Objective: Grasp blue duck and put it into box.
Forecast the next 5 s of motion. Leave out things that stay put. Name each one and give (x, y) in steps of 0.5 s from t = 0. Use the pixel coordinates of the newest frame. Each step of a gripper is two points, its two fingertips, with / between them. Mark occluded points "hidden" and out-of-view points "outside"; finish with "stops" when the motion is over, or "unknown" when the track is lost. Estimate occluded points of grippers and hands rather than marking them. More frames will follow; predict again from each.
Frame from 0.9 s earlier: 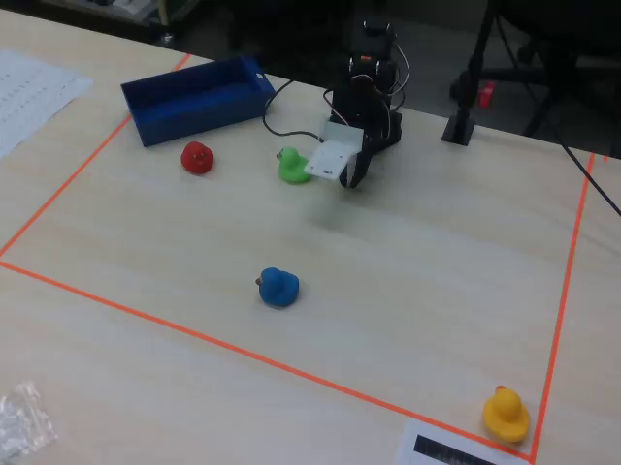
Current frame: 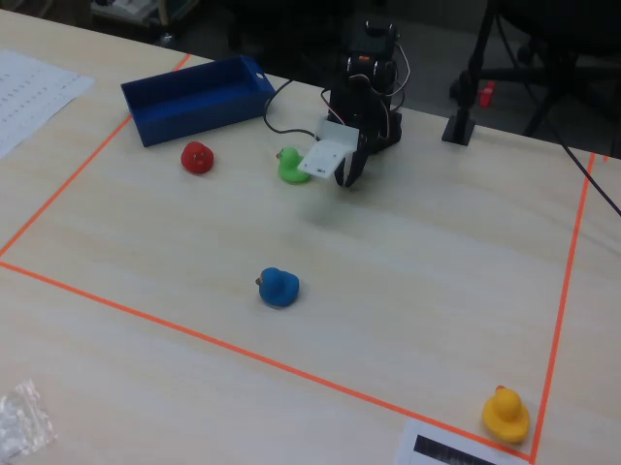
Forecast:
blue rubber duck: (278, 288) (278, 288) (278, 288) (278, 288) (278, 288) (269, 268) (192, 150) (170, 83) (183, 87) (197, 91) (205, 91)
gripper: (343, 187)/(343, 187) (320, 187)/(336, 191) (269, 228)/(296, 236) (255, 266)/(279, 274) (257, 284)/(279, 293) (262, 281)/(268, 283) (178, 148)/(181, 150) (155, 64)/(156, 67) (175, 51)/(174, 55) (191, 74)/(190, 81) (169, 58)/(166, 67)

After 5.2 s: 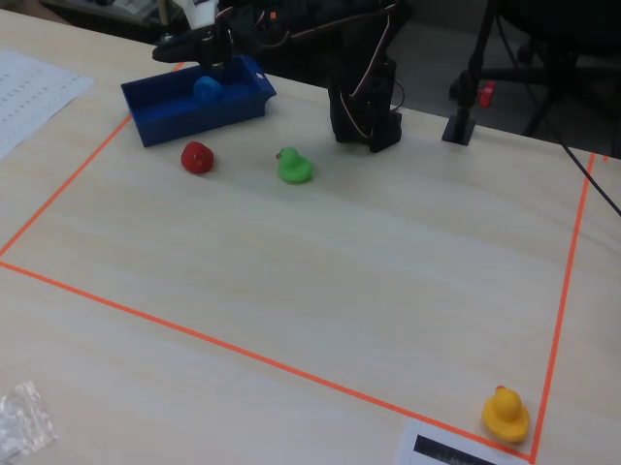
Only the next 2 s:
gripper: (152, 54)/(152, 55) (256, 140)/(256, 140) (350, 194)/(350, 194) (353, 192)/(353, 192) (351, 189)/(352, 189)

